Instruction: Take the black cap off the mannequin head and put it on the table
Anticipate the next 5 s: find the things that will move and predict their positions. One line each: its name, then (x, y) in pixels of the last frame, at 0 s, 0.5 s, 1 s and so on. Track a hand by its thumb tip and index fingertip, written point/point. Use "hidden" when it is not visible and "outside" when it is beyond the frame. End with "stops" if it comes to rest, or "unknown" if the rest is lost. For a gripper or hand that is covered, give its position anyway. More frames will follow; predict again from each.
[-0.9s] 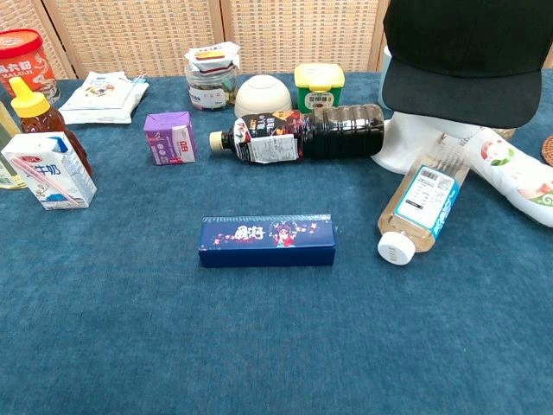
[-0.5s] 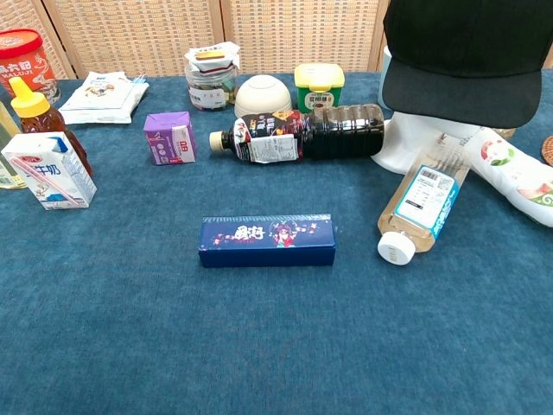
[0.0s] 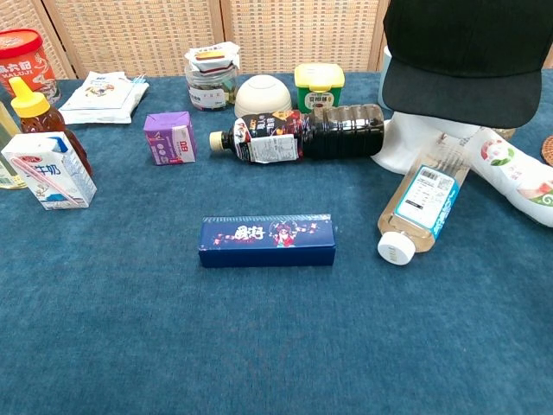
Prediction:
black baseball cap: (467, 52) (467, 52) (467, 52) (467, 52) (464, 46) (459, 29) (460, 7) (464, 0) hidden hidden (257, 9)
five-fingered robot hand: outside (502, 183)/(480, 61) (484, 163)/(465, 54) (465, 142)/(449, 55) (464, 115)/(443, 67) (471, 77)/(445, 59) (479, 32)/(455, 20) (486, 0)/(463, 0) outside outside (210, 16)/(205, 12)

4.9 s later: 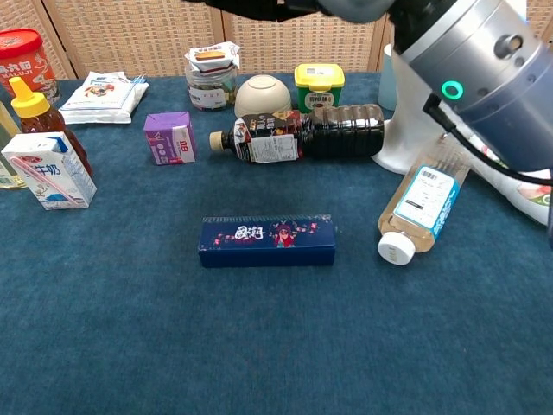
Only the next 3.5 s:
black baseball cap: (255, 0) (264, 43) (292, 81) (270, 128) (274, 149) (272, 151) (267, 151) (267, 151)
five-fingered robot hand: (210, 0)/(206, 0) (210, 80)/(204, 62) (246, 129)/(236, 107) (334, 196)/(249, 116) (396, 209)/(291, 108) outside outside outside

